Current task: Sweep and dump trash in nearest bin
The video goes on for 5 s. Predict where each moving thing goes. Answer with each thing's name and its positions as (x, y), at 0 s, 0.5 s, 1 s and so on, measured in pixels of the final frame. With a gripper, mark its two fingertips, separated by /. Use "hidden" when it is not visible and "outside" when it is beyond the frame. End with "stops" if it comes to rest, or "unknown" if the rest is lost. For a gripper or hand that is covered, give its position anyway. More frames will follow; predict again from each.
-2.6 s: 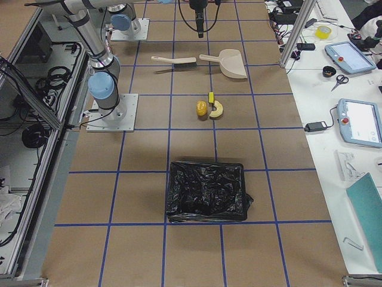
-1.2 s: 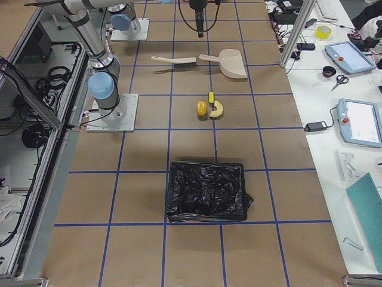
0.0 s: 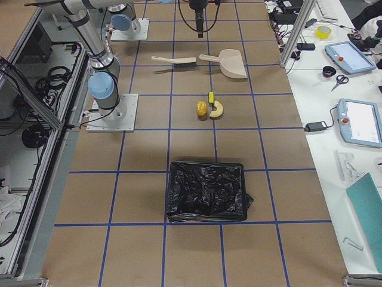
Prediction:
beige dustpan: (228, 63) (228, 63) (228, 63) (228, 63) (228, 63) (228, 63) (228, 63) (230, 64) (233, 66) (228, 77) (221, 91)
robot's left gripper: outside outside (185, 3)/(182, 10) (176, 16)/(172, 23) (169, 29)/(165, 35) (164, 36)/(161, 44) (163, 43)/(161, 51) (162, 50)/(160, 59) (162, 54)/(161, 62) (160, 57)/(159, 64) (160, 59)/(159, 64)
robot's right gripper: (201, 25)/(201, 37) (202, 27)/(202, 39) (212, 42)/(212, 54) (216, 48)/(216, 59) (211, 51)/(211, 62) (207, 53)/(207, 63) (206, 56)/(206, 63) (208, 57)/(208, 61) (210, 59)/(211, 63) (206, 74)/(210, 78) (204, 95)/(210, 99)

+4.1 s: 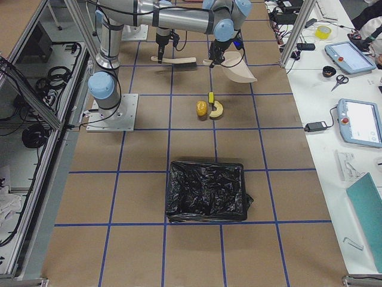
beige dustpan: (234, 67) (226, 81) (219, 95) (215, 108) (213, 121) (210, 134) stops
beige hand brush: (177, 61) (177, 62) (177, 63) (183, 65) (189, 67) (196, 69) (200, 77) (204, 87) (205, 95) (204, 101) (202, 108)
orange-yellow potato-shaped lump: (202, 108) (202, 108) (202, 108) (202, 108) (202, 108) (202, 108) (202, 108) (202, 108) (201, 109) (200, 114) (198, 118)
pale yellow croissant: (217, 109) (217, 109) (217, 109) hidden hidden hidden hidden hidden hidden hidden (222, 122)
robot's left gripper: (162, 55)/(160, 63) (160, 58)/(159, 64) (159, 60)/(159, 63) (163, 59)/(163, 62) (171, 57)/(172, 60) (177, 68)/(178, 70) (183, 79)/(185, 81) (188, 85)/(189, 88) (188, 92)/(189, 95) (189, 101)/(190, 103) (186, 111)/(188, 114)
robot's right gripper: (209, 63)/(211, 67) (206, 78)/(210, 82) (204, 102)/(210, 106) (209, 126)/(215, 128) (212, 143)/(219, 143) (210, 151)/(217, 152) (206, 152)/(213, 153) stops

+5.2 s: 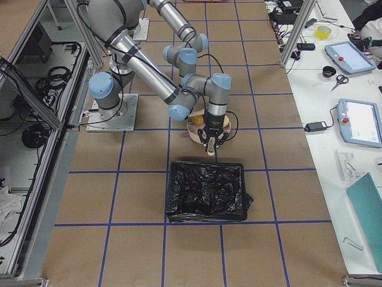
beige hand brush: (201, 111) (198, 110) (195, 109) (193, 104) (190, 100) (182, 105) (183, 110) (187, 114) (189, 114) (187, 107) (184, 100)
robot's left gripper: (184, 116)/(186, 118) (181, 118)/(184, 121) (180, 114)/(182, 117) (183, 101)/(185, 104) (171, 101)/(173, 103) (161, 107)/(164, 110) (161, 113)/(164, 115) (165, 119)/(168, 121) (170, 121)/(173, 123) (170, 118)/(172, 121) (165, 103)/(167, 106)

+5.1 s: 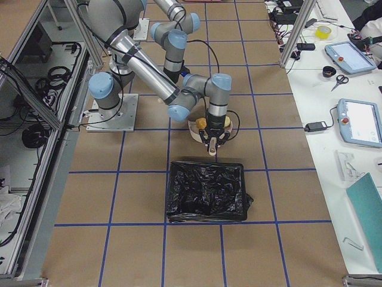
beige hand brush: (184, 98) (191, 96) (197, 93) (204, 91) (210, 96) (212, 92) (213, 89) (215, 93) (215, 97) (210, 101) (208, 97)
pale yellow croissant: (223, 123) (223, 122) (223, 122) (223, 121) (224, 118) (224, 116) (224, 115) (224, 115) (224, 116) (224, 119) (223, 120)
robot's left gripper: (165, 101)/(168, 103) (174, 96)/(176, 99) (183, 92)/(185, 95) (187, 96)/(189, 99) (190, 100)/(192, 103) (193, 99)/(195, 102) (193, 92)/(195, 94) (195, 98)/(197, 101) (199, 105)/(201, 107) (193, 113)/(196, 115) (188, 106)/(191, 108)

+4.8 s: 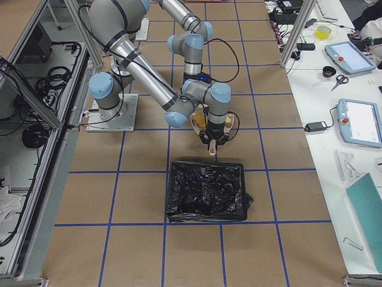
beige dustpan: (213, 127) (213, 126) (216, 123) (215, 129) (211, 142) (206, 160) (198, 186) (197, 194) (198, 194) (199, 200) (199, 206)
beige hand brush: (207, 103) (214, 85) (227, 63) (226, 51) (212, 49) (201, 49) (196, 53) (193, 55) (190, 57) (188, 58) (187, 59)
orange-yellow potato-shaped lump: (201, 120) (202, 117) (204, 113) (203, 117) (197, 129) (191, 144) (182, 170) (185, 176) (196, 172) (201, 180) (203, 191)
pale yellow croissant: (223, 121) (224, 119) (227, 116) (227, 122) (225, 135) (222, 153) (216, 180) (217, 191) (221, 193) (219, 198) (216, 203)
robot's left gripper: (188, 110)/(191, 112) (195, 94)/(198, 96) (208, 67)/(210, 70) (212, 40)/(213, 43) (193, 36)/(193, 39) (182, 46)/(182, 49) (177, 49)/(177, 52) (174, 51)/(174, 54) (172, 52)/(171, 55) stops
robot's right gripper: (209, 149)/(215, 150) (209, 149)/(216, 149) (211, 146)/(217, 147) (211, 147)/(217, 148) (203, 160)/(211, 162) (190, 191)/(198, 194) (182, 226)/(192, 228) (180, 233)/(190, 237) (187, 226)/(197, 229) (189, 228)/(199, 231) (184, 230)/(193, 235)

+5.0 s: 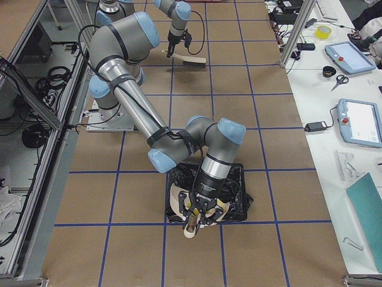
beige dustpan: (198, 207) (204, 201) (210, 195) (211, 191) (215, 181) (222, 168) (228, 155) (233, 142) (237, 129) (243, 109) (248, 91)
orange-yellow potato-shaped lump: (203, 191) (205, 187) (208, 182) stops
yellow and green sponge: (194, 209) hidden hidden (202, 202) stops
pale yellow croissant: (216, 204) (220, 197) (223, 190) stops
robot's left gripper: (169, 54)/(169, 57) (169, 54)/(169, 57) (169, 55)/(169, 58) (170, 54)/(169, 57) (170, 52)/(170, 57) (174, 49)/(173, 55) (190, 33)/(190, 42) outside/(209, 9) outside outside outside
robot's right gripper: (184, 230)/(193, 235) (194, 221)/(204, 226) (206, 210)/(216, 214) (208, 207)/(218, 210) (212, 200)/(223, 202) (222, 191)/(233, 192) (223, 178)/(233, 179) (219, 163)/(227, 165) (215, 145)/(222, 149) (221, 119)/(226, 123) (221, 93)/(225, 97)

